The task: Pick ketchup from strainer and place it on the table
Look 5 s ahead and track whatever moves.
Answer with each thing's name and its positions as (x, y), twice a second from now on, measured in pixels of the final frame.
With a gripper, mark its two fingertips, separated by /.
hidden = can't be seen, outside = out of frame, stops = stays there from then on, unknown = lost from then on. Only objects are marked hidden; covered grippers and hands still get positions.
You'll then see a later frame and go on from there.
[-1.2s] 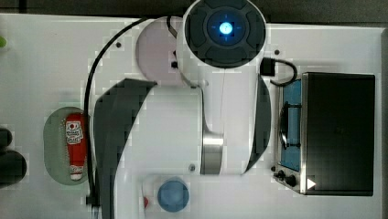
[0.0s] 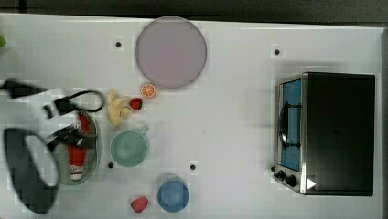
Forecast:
red ketchup bottle: (76, 144) (76, 144) (76, 144) (76, 144) hidden hidden (68, 137) (79, 120) hidden hidden hidden
gripper: (85, 139)/(49, 128) (55, 155)/(20, 153) (70, 149)/(40, 150) (84, 152)/(56, 153) (87, 143)/(60, 142) (82, 143)/(64, 142) (77, 142)/(58, 140) (78, 126)/(54, 120) (154, 111)/(137, 98) (217, 120)/(205, 104) (217, 134)/(202, 114)

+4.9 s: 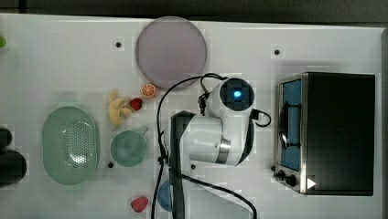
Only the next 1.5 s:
gripper: (219, 128)/(206, 111) (211, 145)/(194, 125) (213, 100)/(189, 73) (212, 106)/(181, 73)

